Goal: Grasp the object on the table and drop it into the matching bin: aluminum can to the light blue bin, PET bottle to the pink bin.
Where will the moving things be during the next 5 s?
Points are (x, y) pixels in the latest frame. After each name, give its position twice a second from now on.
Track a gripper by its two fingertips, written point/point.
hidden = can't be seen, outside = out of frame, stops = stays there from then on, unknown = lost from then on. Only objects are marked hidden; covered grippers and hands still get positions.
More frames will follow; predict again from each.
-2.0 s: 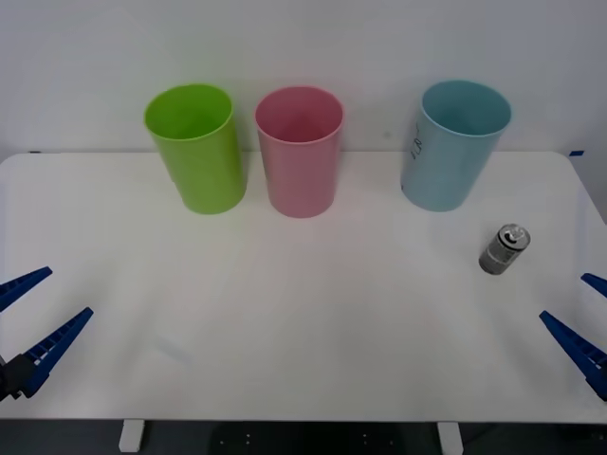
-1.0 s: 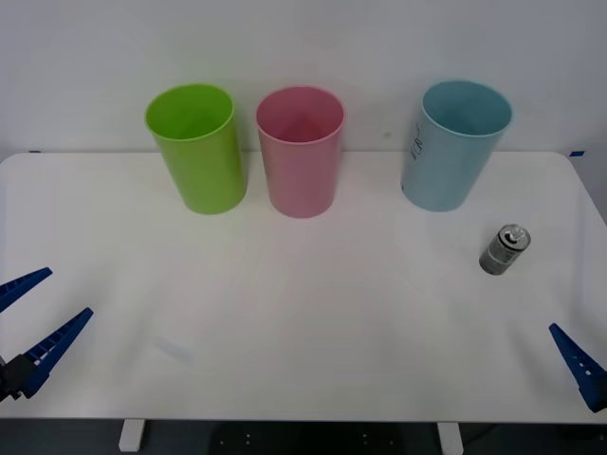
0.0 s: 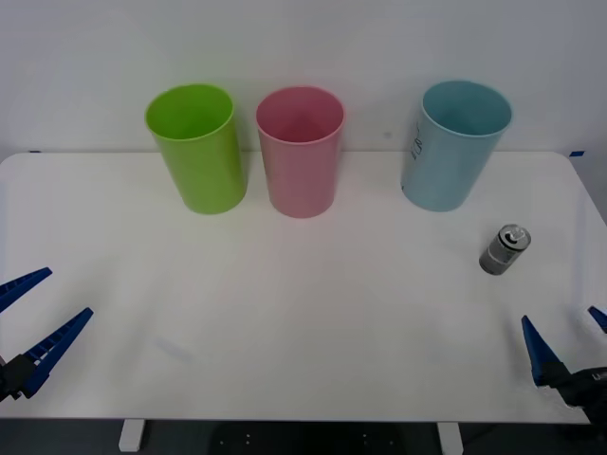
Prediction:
silver aluminum can: (505, 249) (505, 249) (505, 249) (505, 249) (505, 249) (505, 249) (501, 250) (498, 250) (498, 246) (500, 225) (518, 193)
robot's right gripper: (529, 319)/(589, 311) (509, 303)/(566, 296) (492, 287)/(545, 280) (482, 269)/(534, 263) (473, 256)/(525, 251) (467, 250)/(518, 245) (479, 247)/(503, 245) (489, 245)/(491, 245) (488, 240)/(490, 240) (488, 218)/(490, 218) (497, 184)/(500, 184)

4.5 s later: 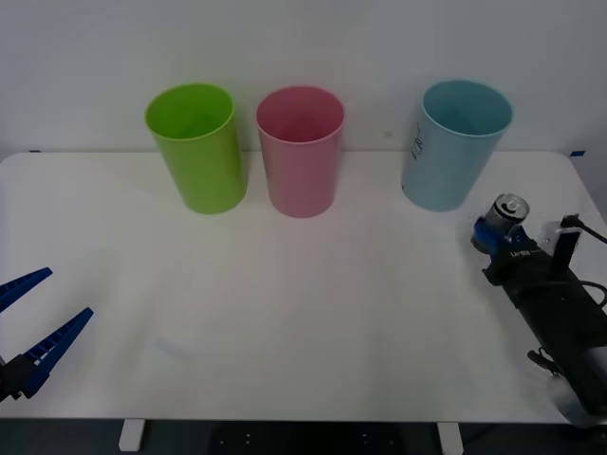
silver aluminum can: (500, 224) (519, 191) (541, 157) (552, 121) (543, 92) (519, 80) (494, 69) (478, 80) hidden hidden hidden
robot's right gripper: (488, 215)/(490, 215) (499, 182)/(501, 181) (524, 149)/(526, 148) (539, 113)/(542, 112) (525, 81)/(527, 80) (496, 66)/(499, 66) (471, 61)/(473, 60) (466, 61)/(478, 59) (452, 62)/(502, 52) (462, 68)/(512, 58) (483, 96)/(537, 83)

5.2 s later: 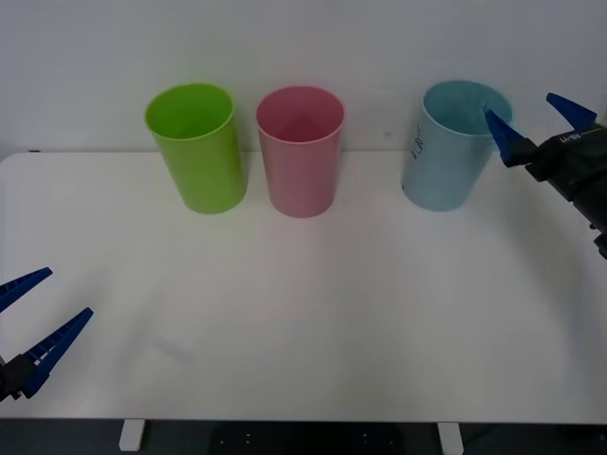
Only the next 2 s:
robot's right gripper: (493, 116)/(548, 101) (504, 174)/(560, 152) (519, 232)/(572, 200) (536, 280)/(585, 243) (542, 312)/(590, 274)

